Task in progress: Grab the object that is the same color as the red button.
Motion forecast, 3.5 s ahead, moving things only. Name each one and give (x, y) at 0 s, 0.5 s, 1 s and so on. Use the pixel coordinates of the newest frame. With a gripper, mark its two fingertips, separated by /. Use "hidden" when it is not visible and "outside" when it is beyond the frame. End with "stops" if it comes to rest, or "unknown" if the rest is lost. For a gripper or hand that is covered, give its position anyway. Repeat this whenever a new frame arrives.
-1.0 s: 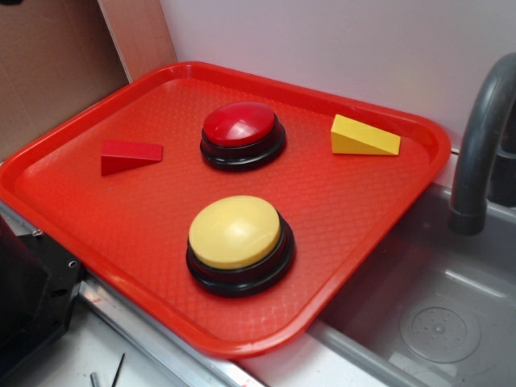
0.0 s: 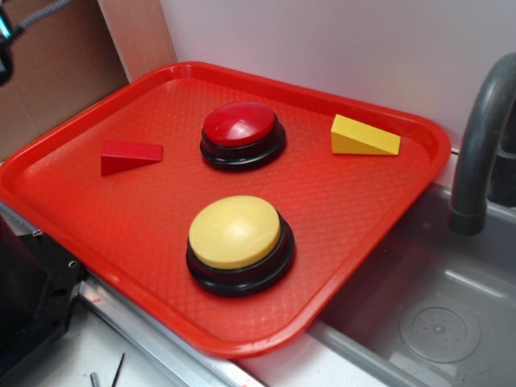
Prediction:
red wedge block: (128, 156) (128, 156) (128, 156) (128, 156) (128, 156) (126, 157) (97, 145) (76, 103)
robot's right gripper: (22, 49)/(22, 76) (95, 85)/(95, 120) (116, 114)/(118, 150) (121, 134)/(126, 170) (121, 135)/(125, 170) (141, 148)/(144, 184) (128, 149)/(135, 175) (79, 103)/(100, 121)

